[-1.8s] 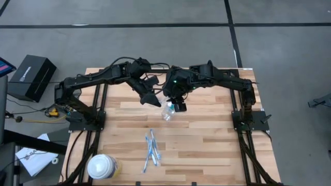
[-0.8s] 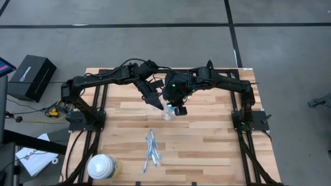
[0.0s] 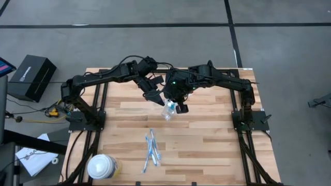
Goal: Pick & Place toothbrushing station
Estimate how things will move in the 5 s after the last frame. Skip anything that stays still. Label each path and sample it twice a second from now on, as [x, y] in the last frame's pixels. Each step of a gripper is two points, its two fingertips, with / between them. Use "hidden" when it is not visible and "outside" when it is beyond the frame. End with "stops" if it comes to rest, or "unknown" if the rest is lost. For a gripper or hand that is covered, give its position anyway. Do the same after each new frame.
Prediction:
white wrapped toothbrush: [175, 96] [175, 93] [172, 79] [168, 55] [174, 68] [183, 83] [180, 85] [177, 86] [177, 88] [178, 91] [179, 94]
robot's left gripper: [164, 106]/[164, 106] [164, 94]/[164, 97] [142, 47]/[142, 52] [120, 38]/[121, 43] [122, 41]/[122, 45] [125, 41]/[125, 46] [130, 43]/[130, 47] [131, 43]/[131, 47] [131, 43]/[131, 47] [135, 49]/[135, 53] [139, 54]/[138, 58]
robot's right gripper: [168, 99]/[168, 99] [170, 98]/[170, 98] [162, 83]/[162, 82] [161, 50]/[162, 50] [176, 65]/[176, 65] [182, 83]/[182, 82] [176, 82]/[176, 82] [175, 80]/[176, 80] [175, 82]/[175, 82] [177, 88]/[177, 87] [175, 90]/[180, 87]

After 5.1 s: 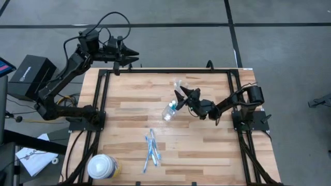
robot's left gripper: [139, 54]/[139, 59] [142, 59]/[141, 63] [144, 73]/[143, 75] [148, 98]/[149, 101] [150, 124]/[153, 125] [154, 144]/[158, 144] [156, 147]/[160, 146] [161, 146]/[164, 146] [157, 146]/[159, 146] [147, 143]/[152, 144] [148, 141]/[153, 141]
robot's right gripper: [175, 90]/[180, 87] [182, 83]/[187, 79] [183, 73]/[187, 67] [190, 67]/[195, 61] [189, 65]/[193, 58] [188, 82]/[189, 74] [188, 77]/[189, 70] [187, 73]/[189, 65] stops

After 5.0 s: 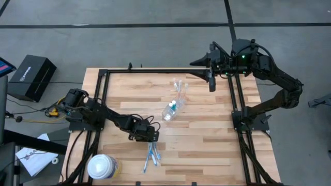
blue wrapped toothbrush: [148, 156] [147, 156] [147, 150] [151, 125] [155, 99] [163, 102] [168, 105] [169, 108] stops
robot's left gripper: [148, 141]/[153, 141] [148, 142]/[153, 142] [152, 143]/[152, 143] [158, 131]/[158, 131] [152, 91]/[152, 91] [160, 88]/[160, 88] [168, 97]/[168, 97] [171, 103]/[171, 103] [171, 106]/[171, 106] [168, 102]/[171, 105] [151, 109]/[155, 111]

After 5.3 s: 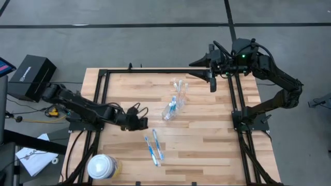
blue wrapped toothbrush: [151, 151] [151, 151] [151, 153] [151, 154] [151, 154] [151, 154] [155, 145] [160, 135] [157, 109] [155, 92] [163, 102]
robot's left gripper: [143, 127]/[148, 127] [146, 137]/[152, 135] [146, 142]/[153, 140] [146, 142]/[152, 140] [142, 143]/[149, 141] [146, 144]/[152, 142] [152, 141]/[152, 141] [159, 127]/[159, 127] [152, 100]/[152, 100] [147, 84]/[147, 84] [161, 99]/[161, 99]

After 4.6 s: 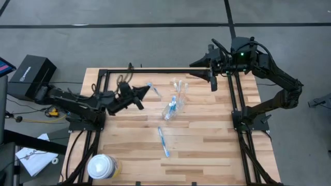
blue wrapped toothbrush: [154, 90] [165, 105] [166, 109] [168, 111] [168, 111] [168, 108] stops
robot's left gripper: [150, 86]/[150, 86] [162, 100]/[162, 100] [165, 104]/[165, 104] [167, 109]/[167, 109] [166, 111]/[168, 114] [156, 98]/[157, 103] [151, 108]/[151, 113] [142, 122]/[141, 127] [150, 127]/[147, 132] [160, 133]/[157, 138] [166, 142]/[163, 146]
robot's right gripper: [189, 73]/[189, 66] [190, 68]/[190, 61] [190, 67]/[190, 61] [190, 68]/[191, 62] [190, 68]/[191, 62] [190, 69]/[191, 63] [189, 64]/[190, 58] [173, 66]/[174, 61] [169, 63]/[169, 58] [169, 65]/[170, 60] [170, 66]/[170, 61]

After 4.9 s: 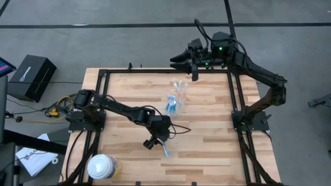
blue wrapped toothbrush: [163, 142] [163, 142] [163, 142] [163, 142] [163, 144] [167, 142] [175, 125] [176, 104] [169, 94] [165, 91] [167, 100]
robot's left gripper: [166, 140]/[162, 145] [169, 144]/[165, 149] [167, 150]/[164, 154] [171, 150]/[167, 154] [169, 152]/[166, 155] [170, 152]/[169, 152] [187, 127]/[187, 127] [186, 93]/[186, 93] [173, 74]/[173, 75] [165, 85]/[165, 85] [170, 92]/[170, 92]
robot's right gripper: [170, 65]/[170, 61] [170, 66]/[170, 61] [170, 66]/[170, 61] [170, 66]/[170, 61] [170, 66]/[170, 61] [170, 66]/[170, 61] [170, 64]/[170, 58] [184, 48]/[182, 42] [188, 53]/[185, 47] [187, 64]/[185, 58] [187, 64]/[184, 58]

